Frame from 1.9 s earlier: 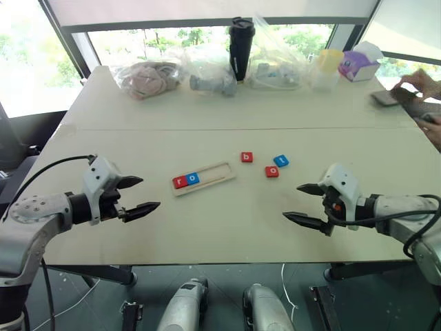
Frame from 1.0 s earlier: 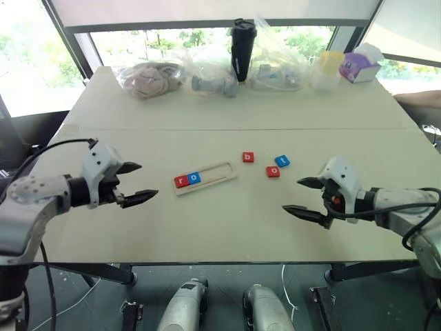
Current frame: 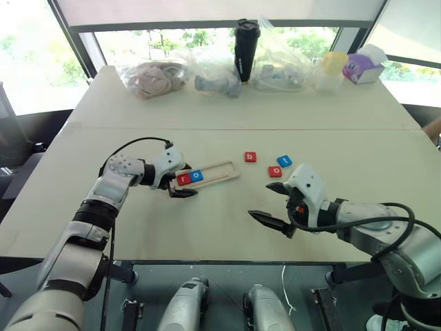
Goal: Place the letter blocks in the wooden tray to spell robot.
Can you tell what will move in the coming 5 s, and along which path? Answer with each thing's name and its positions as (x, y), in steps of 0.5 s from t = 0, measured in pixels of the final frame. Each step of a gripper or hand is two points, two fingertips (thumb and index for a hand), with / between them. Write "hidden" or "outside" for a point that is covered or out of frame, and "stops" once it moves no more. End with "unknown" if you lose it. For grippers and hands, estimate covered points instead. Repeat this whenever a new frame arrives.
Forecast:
wooden tray: (207, 178) (208, 190) (208, 203) (206, 203) (202, 203) (201, 203) (200, 203) (198, 203) (198, 203) (201, 203) (202, 202)
red letter r block: (184, 180) (185, 189) (185, 199) (183, 199) (180, 200) stops
blue letter o block: (196, 176) (198, 188) (199, 199) (197, 199) (194, 200) stops
red letter b block: (251, 157) (251, 157) (251, 157) (249, 157) (246, 157) (243, 157) (250, 161) (282, 181) (271, 188) (262, 208) (262, 208)
red letter o block: (276, 172) (276, 172) (276, 172) hidden hidden hidden hidden (267, 170) stops
blue letter t block: (285, 161) (285, 161) (285, 161) hidden hidden hidden hidden (276, 159) stops
left gripper: (192, 168)/(198, 192) (193, 179)/(194, 203) (194, 190)/(190, 214) (181, 173)/(186, 196) (164, 153)/(178, 174) (154, 139)/(174, 160) (167, 150)/(185, 172) (203, 176)/(213, 207) (205, 174)/(213, 205) (204, 174)/(212, 203) (192, 174)/(198, 205)
right gripper: (265, 185)/(248, 211) (272, 184)/(254, 209) (278, 183)/(260, 207) (269, 173)/(250, 190) (258, 160)/(238, 168) (249, 153)/(229, 156) (256, 158)/(241, 161) (289, 179)/(275, 179) (278, 188)/(264, 187) (274, 203)/(245, 204) (283, 187)/(269, 210)

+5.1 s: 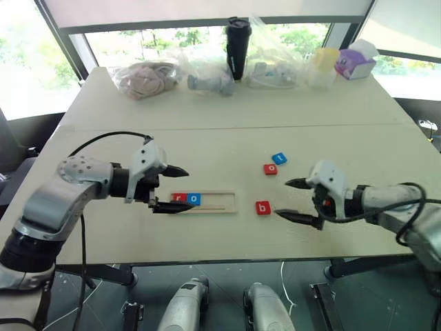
red letter b block: (263, 208) (265, 208) (262, 206) (240, 201) (218, 195) (211, 196) (206, 198) (203, 198) stops
left gripper: (189, 174)/(195, 205) (179, 190)/(183, 226) (179, 192)/(184, 227) (174, 191)/(181, 224) (169, 190)/(178, 221) (169, 191)/(179, 222) (170, 191)/(180, 222) (171, 189)/(180, 220) (173, 181)/(183, 212) (189, 161)/(200, 193) (198, 152)/(213, 181)
right gripper: (285, 183)/(274, 211) (265, 193)/(264, 223) (264, 199)/(263, 214) (242, 193)/(241, 208) (220, 187)/(219, 201) (213, 188)/(211, 202) (209, 190)/(207, 204) (205, 184)/(203, 201) (219, 159)/(209, 184) (279, 152)/(256, 166) (278, 161)/(256, 171)

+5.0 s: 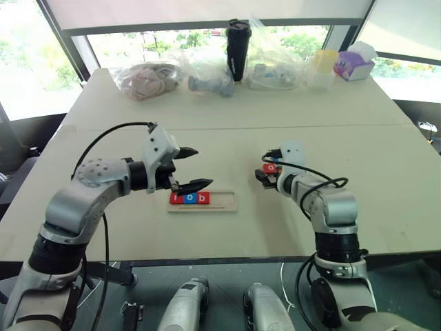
red letter o block: (270, 168) (268, 183) (266, 197) (265, 206) (266, 209) (266, 208) (253, 197) (229, 182) (221, 192) (218, 200) (217, 199)
left gripper: (198, 152)/(213, 181) (198, 163)/(210, 193) (198, 174)/(207, 205) (194, 178)/(202, 208) (195, 187)/(201, 219) (195, 189)/(201, 222) (187, 186)/(194, 219) (176, 182)/(184, 214) (177, 182)/(186, 213) (178, 182)/(188, 212) (179, 181)/(190, 212)
right gripper: (278, 161)/(256, 171) (276, 177)/(257, 185) (273, 193)/(259, 199) (274, 187)/(251, 200) (275, 184)/(267, 212) (267, 192)/(269, 220) (251, 188)/(252, 205) (231, 175)/(229, 190) (223, 184)/(223, 200) (218, 187)/(217, 213) (216, 180)/(214, 209)

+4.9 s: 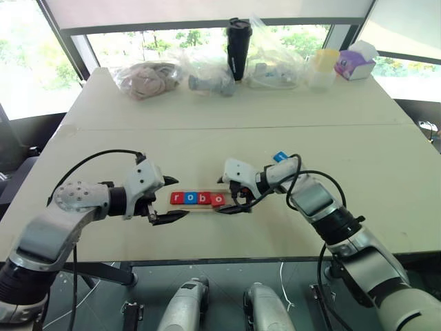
blue letter t block: (281, 158) (281, 158) hidden (281, 158) hidden (280, 158) (280, 158) (280, 158) (279, 164) (273, 180) (267, 197)
left gripper: (179, 181)/(189, 212) (181, 181)/(191, 211) (181, 181)/(192, 211) (182, 179)/(192, 210) (181, 179)/(191, 210) (183, 172)/(191, 204) (180, 168)/(187, 201) (177, 165)/(185, 198) (179, 167)/(187, 200) (186, 174)/(193, 206) (193, 180)/(200, 212)
right gripper: (217, 182)/(214, 210) (213, 174)/(212, 202) (223, 164)/(222, 193) (222, 166)/(220, 194) (242, 154)/(238, 181) (284, 139)/(265, 155) (285, 143)/(268, 158) (283, 146)/(267, 161) (281, 157)/(266, 166) (279, 174)/(258, 179) (277, 191)/(250, 192)
human hand: (440, 137)/(438, 133) (435, 137)/(430, 132) (436, 133)/(432, 129) (435, 132)/(430, 128) (424, 129)/(416, 121) (402, 108)/(395, 101) (398, 104)/(392, 99) outside outside outside (435, 143)/(431, 137)

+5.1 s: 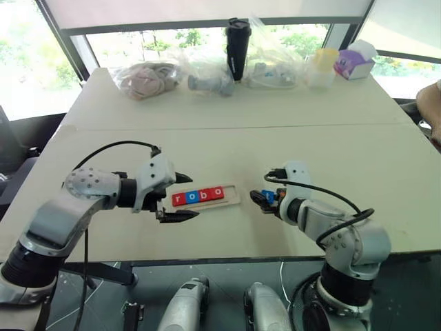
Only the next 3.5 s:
blue letter t block: (268, 197) (268, 197) (268, 196) (245, 175) (232, 190) (231, 190) (228, 191) (227, 191)
left gripper: (193, 181)/(199, 213) (194, 184)/(198, 219) (192, 185)/(197, 219) (181, 181)/(187, 214) (182, 184)/(189, 217) (184, 181)/(192, 214) stops
right gripper: (277, 190)/(250, 192) (279, 181)/(267, 202) (272, 187)/(268, 202) (247, 169)/(245, 183) (233, 183)/(234, 197) (232, 183)/(233, 197) (228, 179)/(229, 201) (227, 173)/(227, 199)
human hand: (436, 144)/(432, 138) (431, 131)/(426, 135) (427, 130)/(424, 134) (420, 122)/(418, 127) stops

